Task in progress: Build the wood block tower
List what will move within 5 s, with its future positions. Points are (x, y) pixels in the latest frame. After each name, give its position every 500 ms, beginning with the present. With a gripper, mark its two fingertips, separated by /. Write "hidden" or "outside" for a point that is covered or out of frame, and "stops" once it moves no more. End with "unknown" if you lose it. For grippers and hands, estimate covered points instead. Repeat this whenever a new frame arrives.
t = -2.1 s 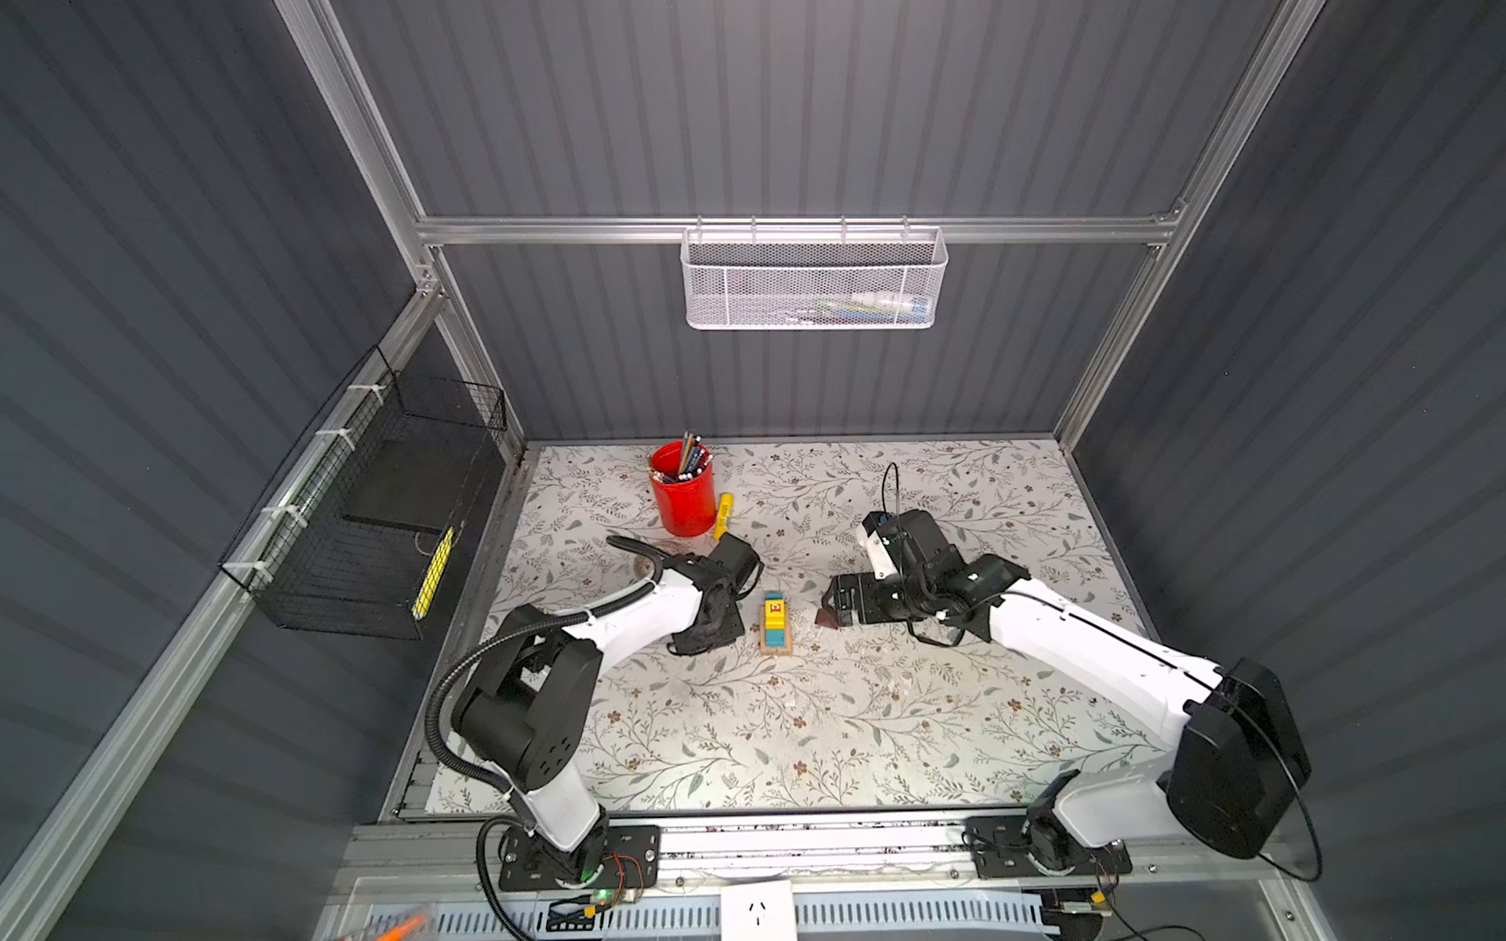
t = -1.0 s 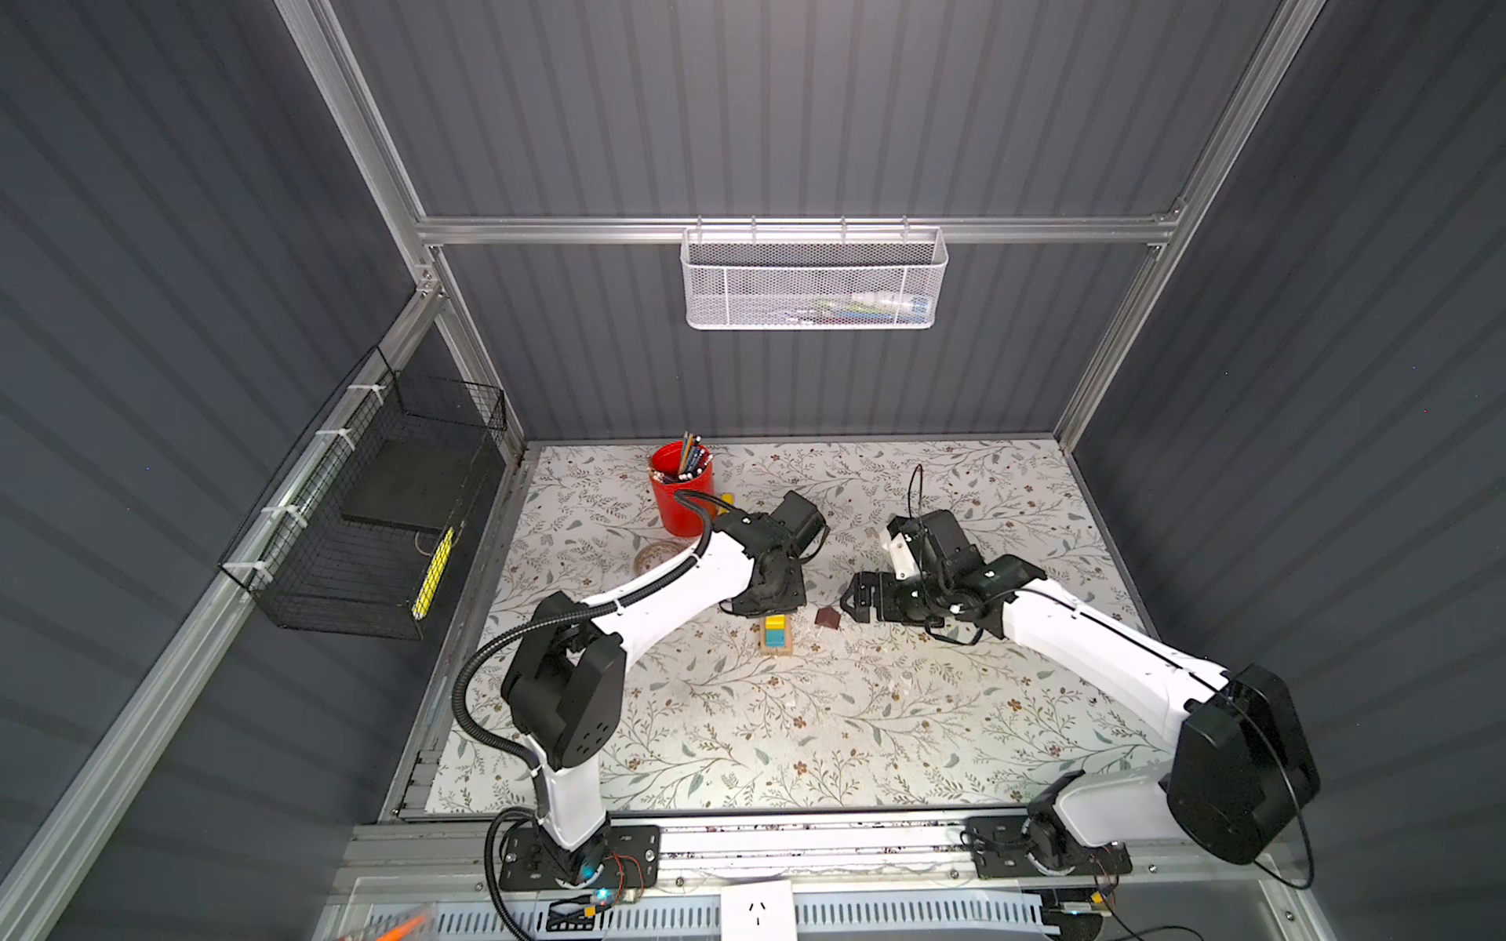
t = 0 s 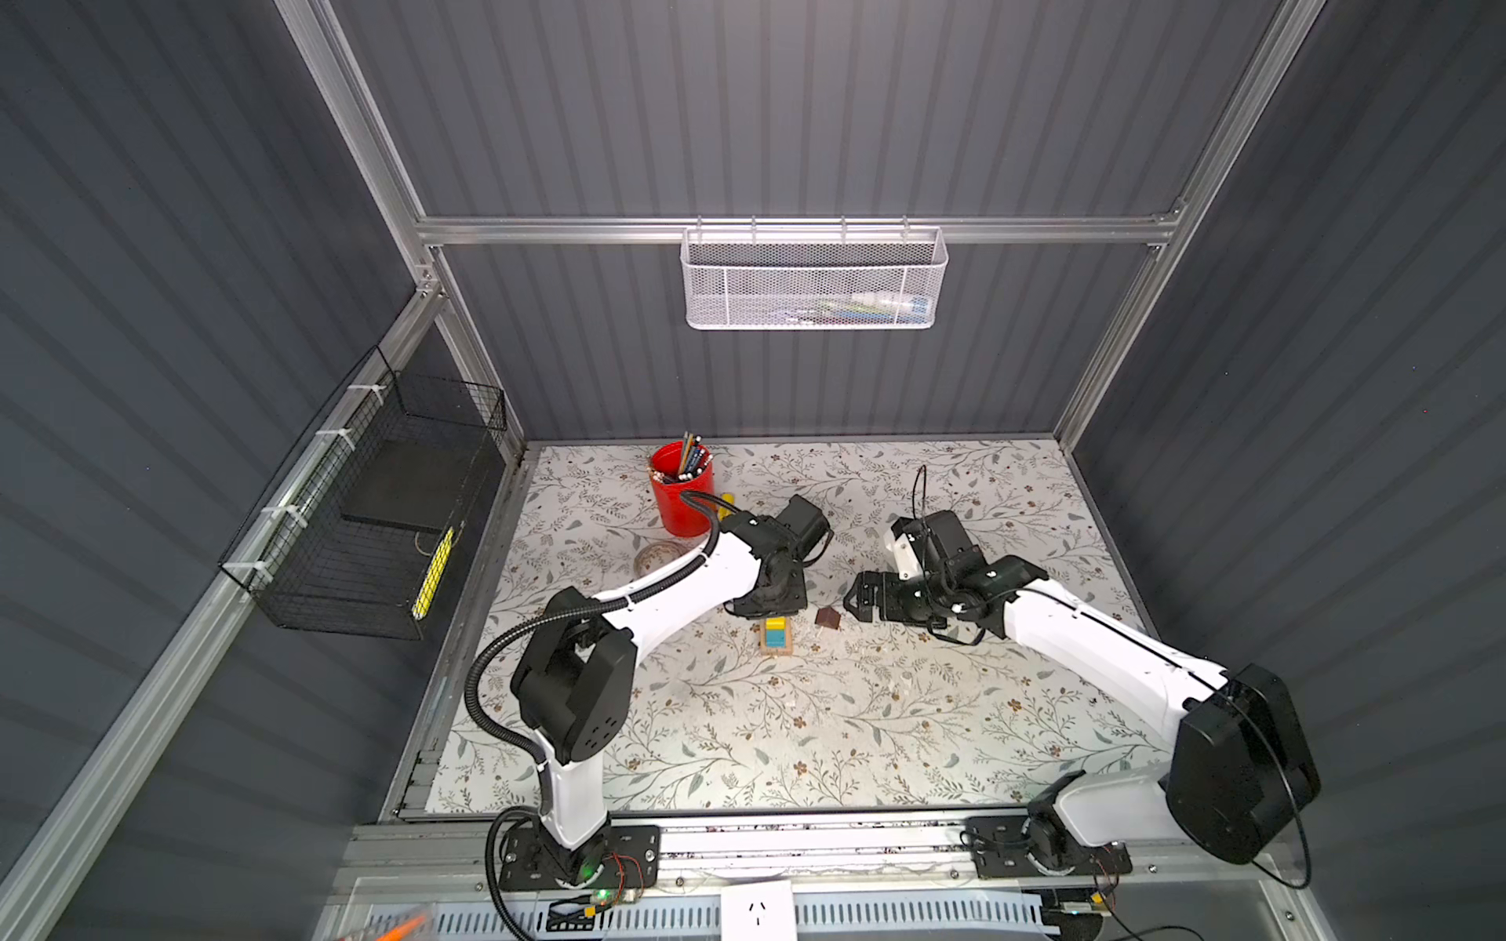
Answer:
robot's left gripper: (765, 610)/(784, 608) (764, 608)/(790, 606) (767, 609)/(789, 607) (766, 611)/(786, 611) (767, 610)/(786, 609) (766, 612)/(787, 611) (762, 609)/(794, 607) (734, 572)/(784, 569) (687, 584)/(753, 583) (663, 596)/(730, 596) (652, 598)/(719, 597)
robot's right gripper: (845, 603)/(896, 609) (846, 604)/(897, 611) (848, 604)/(898, 611) (848, 605)/(898, 612) (848, 605)/(899, 613) (849, 605)/(899, 613) (850, 608)/(901, 613) (846, 600)/(898, 595) (833, 632)/(877, 607) (824, 635)/(852, 603) (825, 627)/(841, 602)

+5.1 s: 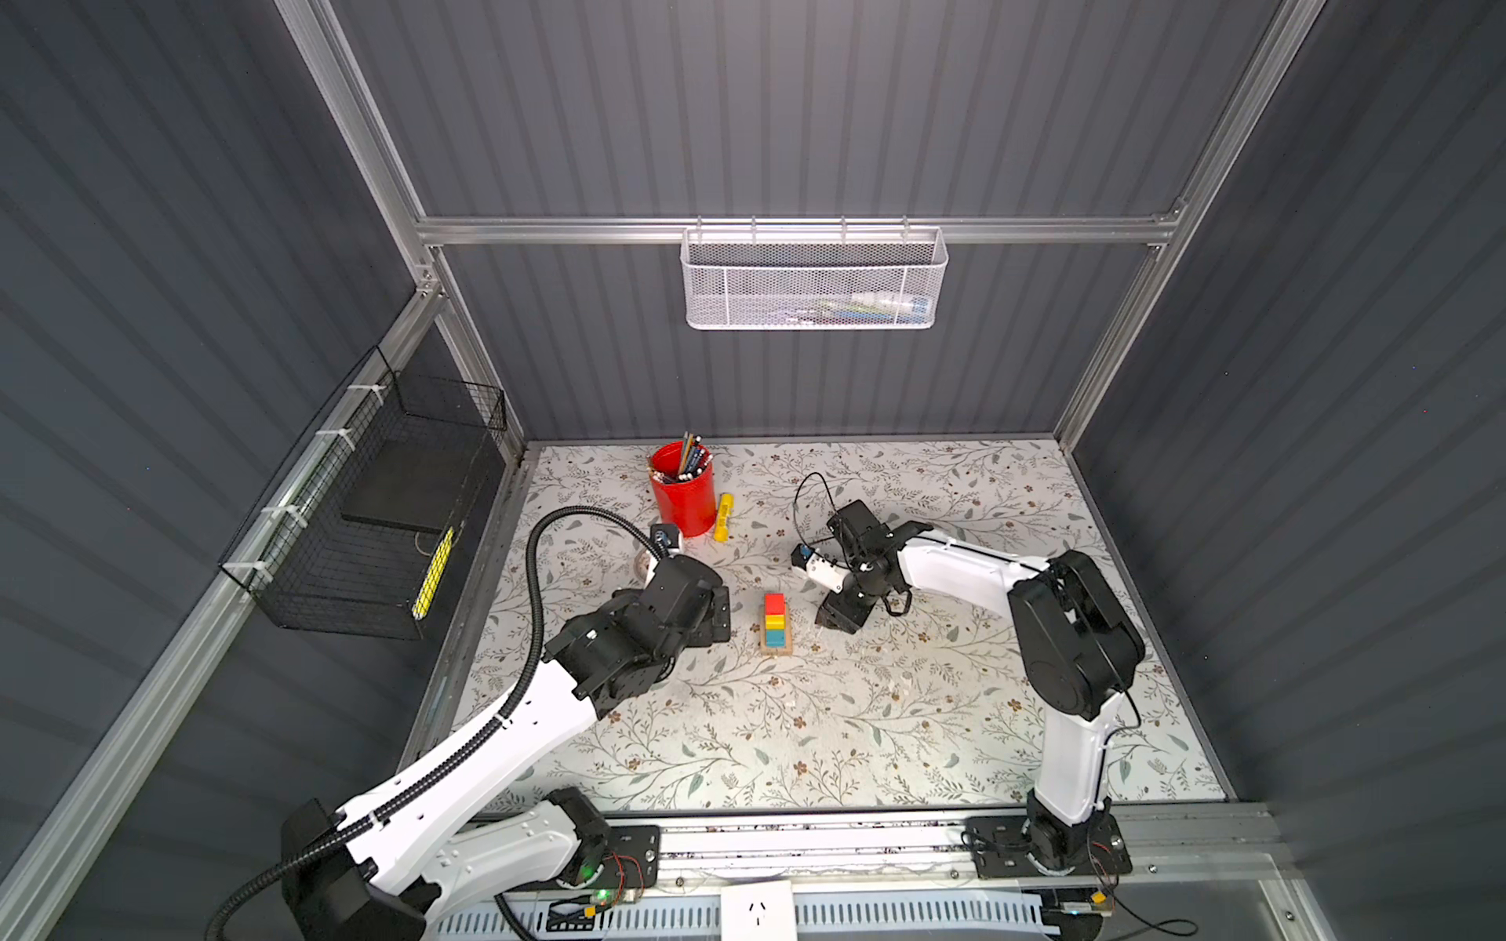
dark brown roof block: (828, 616) (828, 616) (828, 616) (828, 614) (828, 602) (814, 590) (786, 590) (778, 594) stops
robot's right gripper: (825, 626)/(840, 602) (824, 624)/(835, 603) (824, 626)/(832, 609) (823, 623)/(830, 609) (827, 611)/(833, 597) (815, 603)/(818, 586) (784, 606)/(785, 589) (779, 608)/(779, 591) stops

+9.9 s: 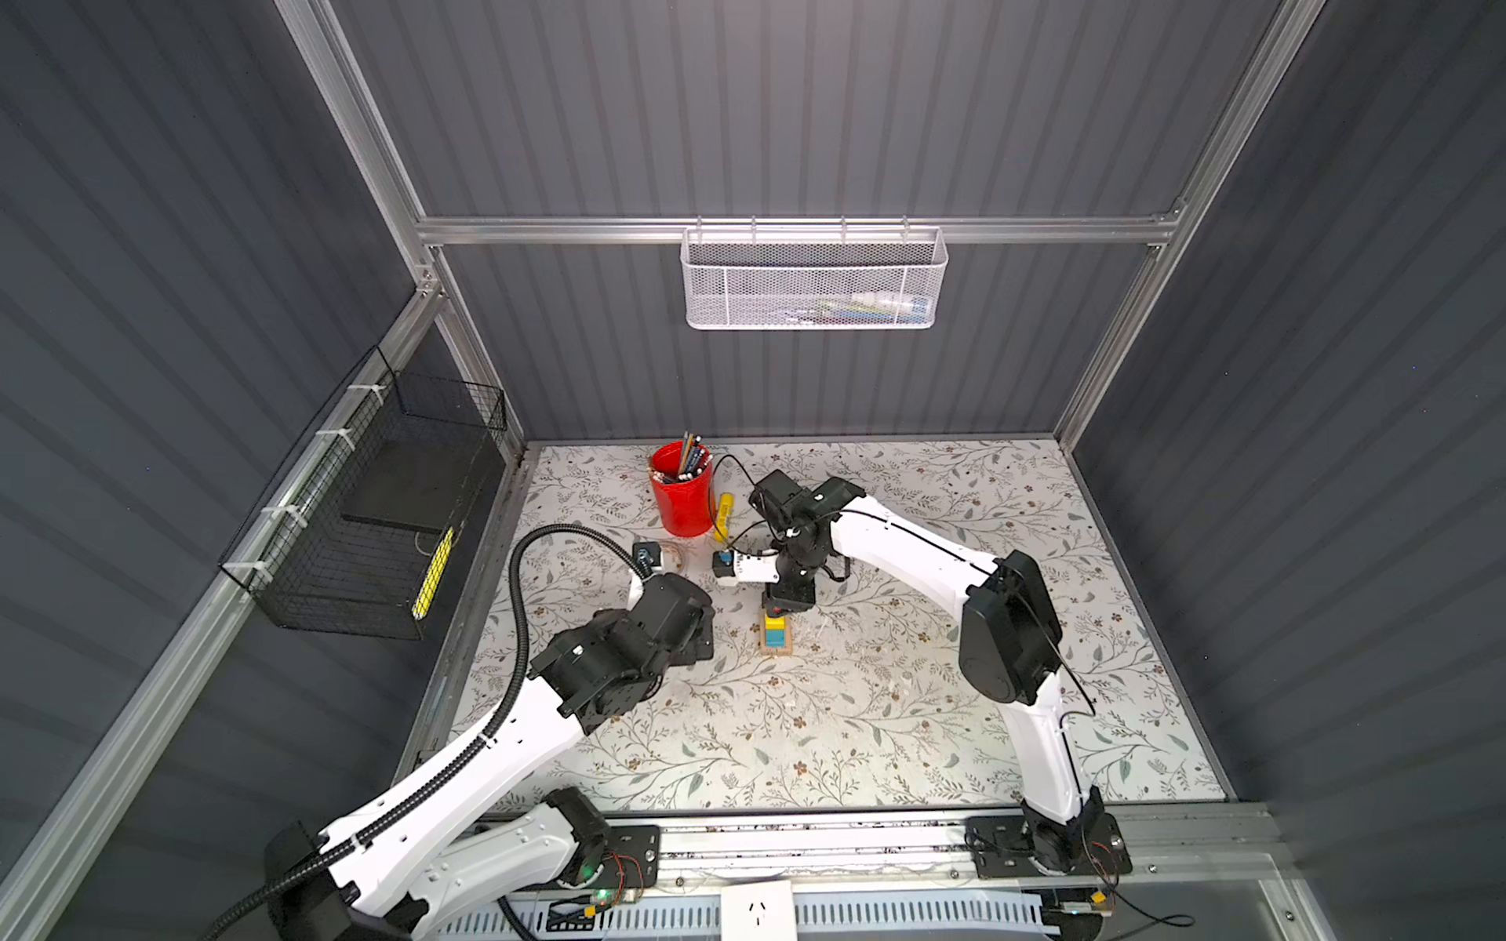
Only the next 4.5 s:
robot's left gripper: (631, 619)/(699, 616) (630, 619)/(698, 616) (630, 619)/(698, 616) (614, 607)/(682, 598) (532, 609)/(589, 586) (574, 590)/(629, 582) (574, 575)/(629, 566) (584, 573)/(639, 569) (574, 578)/(629, 569) (573, 578)/(628, 569)
robot's right gripper: (770, 618)/(771, 595) (770, 616)/(770, 598) (769, 621)/(770, 596) (797, 569)/(815, 531) (987, 558)/(1048, 569) (977, 570)/(1033, 576) (980, 556)/(1037, 562) stops

